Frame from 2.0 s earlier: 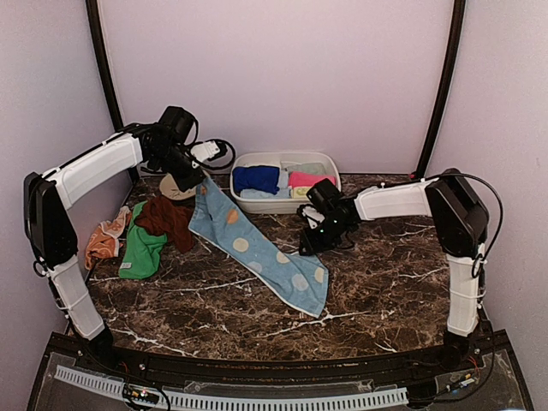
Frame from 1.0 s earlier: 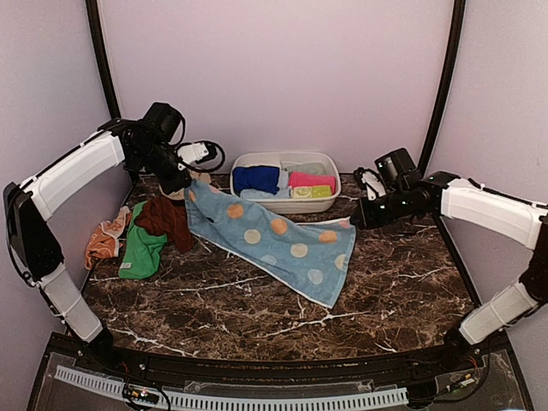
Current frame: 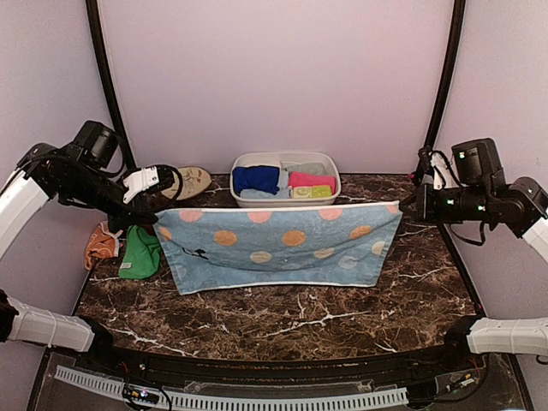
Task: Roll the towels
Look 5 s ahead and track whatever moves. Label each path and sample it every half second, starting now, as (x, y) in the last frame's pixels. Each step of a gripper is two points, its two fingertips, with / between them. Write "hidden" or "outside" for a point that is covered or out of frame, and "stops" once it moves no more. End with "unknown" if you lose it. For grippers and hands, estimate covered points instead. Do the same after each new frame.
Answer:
light blue polka-dot towel: (277, 247) (278, 253) (279, 250) (280, 253) (279, 263) (280, 267) stops
robot's left gripper: (155, 219)/(155, 220) (190, 233)/(190, 234) (198, 212)/(198, 213) (191, 229)/(191, 230) (190, 240)/(190, 241) (186, 250)/(189, 261) (178, 262)/(179, 280) (185, 240)/(186, 252) (197, 247)/(199, 253) (191, 248)/(194, 258) (194, 242)/(197, 253)
robot's right gripper: (400, 206)/(400, 206) (368, 229)/(368, 229) (365, 208)/(365, 208) (371, 227)/(371, 227) (374, 253)/(374, 253) (375, 265)/(375, 265) (370, 272)/(384, 270) (367, 249)/(381, 248) (351, 264)/(358, 265) (349, 254)/(361, 257) (356, 248)/(373, 252)

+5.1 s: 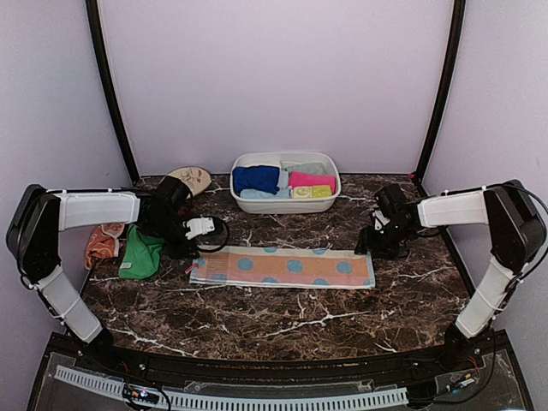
light blue polka-dot towel: (283, 267) (281, 268) (298, 271) (318, 271) (305, 272) (291, 274) (287, 276) stops
robot's left gripper: (196, 247)/(198, 257) (195, 266)/(196, 274) (215, 285)/(215, 297) (205, 240)/(210, 251) (191, 242)/(196, 252) (191, 243)/(195, 252) (190, 242)/(194, 251) (189, 242)/(193, 252) (190, 243)/(194, 252) (233, 242)/(235, 252) (279, 272)/(279, 278)
robot's right gripper: (356, 251)/(373, 255) (348, 259)/(360, 262) (376, 248)/(376, 248) (376, 242)/(376, 242) (312, 247)/(313, 247) (278, 248)/(278, 248) (265, 262)/(266, 262) (250, 269)/(259, 270) (237, 260)/(247, 263) (304, 255)/(308, 256) (316, 273)/(319, 273)

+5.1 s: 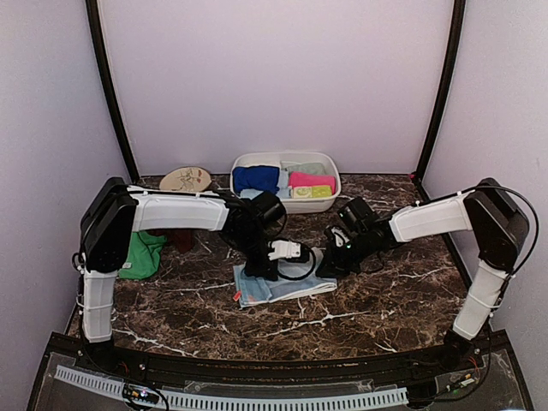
light blue polka-dot towel: (285, 278) (278, 278) (278, 279) (279, 280) (279, 278) (277, 272) stops
robot's left gripper: (275, 276)/(274, 280) (240, 270)/(241, 278) (246, 262)/(246, 269) (236, 274)/(236, 278) (245, 238)/(246, 246) (235, 212)/(238, 228) (239, 255)/(240, 265) (241, 243)/(244, 253) (239, 215)/(245, 236) (277, 269)/(275, 286) (270, 286)/(268, 299)
robot's right gripper: (317, 274)/(320, 275) (320, 279)/(322, 279) (299, 242)/(302, 242) (309, 265)/(309, 265) (318, 296)/(319, 296) (286, 240)/(286, 240) (323, 274)/(324, 274) (318, 300)/(318, 300) (305, 252)/(307, 252) (272, 243)/(273, 243) (285, 243)/(285, 243)

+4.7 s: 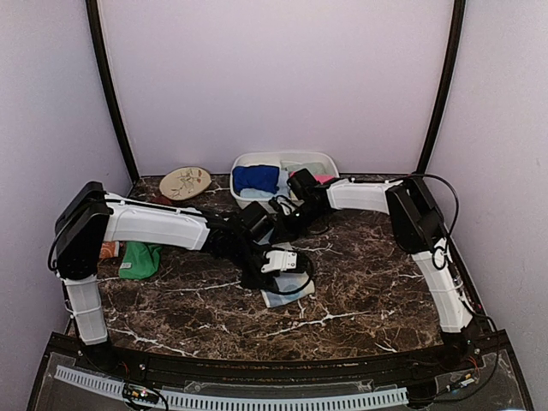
robot's left gripper: (277, 275)/(276, 290) (264, 288)/(261, 301) (259, 238)/(261, 265) (238, 217)/(245, 239) (224, 229)/(233, 249) (211, 219)/(219, 247) (214, 237)/(216, 263) (242, 268)/(236, 290) (257, 290)/(250, 312) (259, 295)/(257, 304) (257, 294)/(257, 298)
robot's right gripper: (273, 243)/(273, 243) (288, 246)/(288, 246) (289, 242)/(295, 243) (299, 250)/(321, 234) (295, 323)/(300, 289) (290, 320)/(292, 300) (287, 305)/(287, 305) (285, 306)/(285, 306) (284, 305)/(284, 305) (283, 305)/(284, 304) (294, 267)/(315, 258)

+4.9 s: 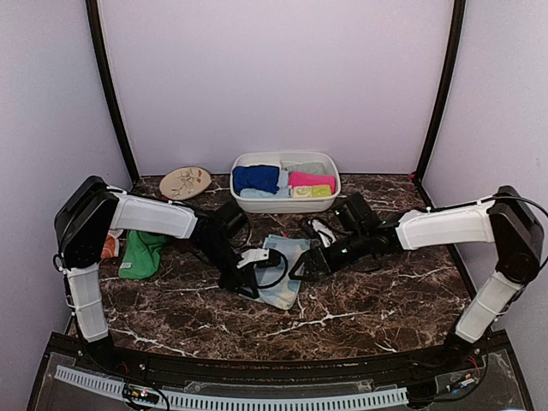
robot's left gripper: (258, 293)/(257, 298) (259, 298)/(259, 301) (258, 300)/(257, 301) (257, 301)/(257, 302) (252, 297)/(250, 310) (231, 264)/(233, 293) (265, 289)/(257, 314) (266, 289)/(259, 311) (265, 295)/(263, 303) (259, 295)/(259, 296) (252, 305)/(251, 307)
robot's right gripper: (290, 277)/(310, 268) (305, 278)/(324, 261) (285, 325)/(291, 295) (277, 318)/(280, 300) (277, 300)/(277, 299) (283, 305)/(283, 304) (287, 303)/(287, 303) (286, 301)/(286, 301) (286, 302)/(288, 302) (307, 268)/(325, 259) (326, 261)/(349, 241)

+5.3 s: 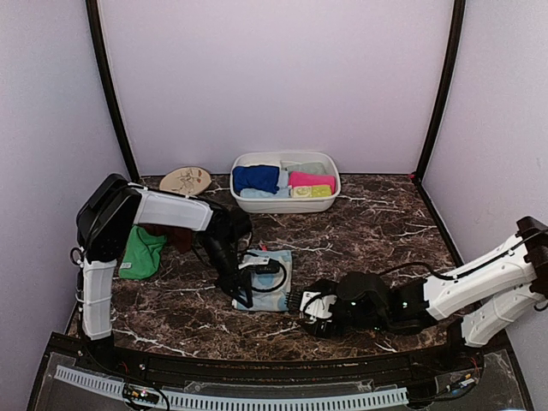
light blue polka-dot towel: (264, 280) (263, 280) (262, 280) (262, 277) (262, 275) (264, 275) (267, 273) (274, 271) (266, 285) (261, 289) (260, 289)
robot's left gripper: (250, 305)/(250, 306) (249, 305)/(249, 306) (248, 301)/(246, 304) (229, 274)/(228, 285) (246, 288)/(241, 303) (254, 286)/(249, 301) (257, 285)/(256, 287) (259, 288)/(258, 290) (248, 305)/(247, 306) (245, 306)/(245, 307) (245, 300)/(242, 305)
robot's right gripper: (298, 321)/(305, 290) (264, 322)/(265, 298) (264, 305)/(265, 303) (268, 298)/(269, 297) (266, 294)/(266, 294) (269, 293)/(270, 294) (270, 290)/(273, 291) (304, 264)/(313, 259) (285, 318)/(289, 295) (260, 323)/(258, 302) (259, 309)/(260, 303)

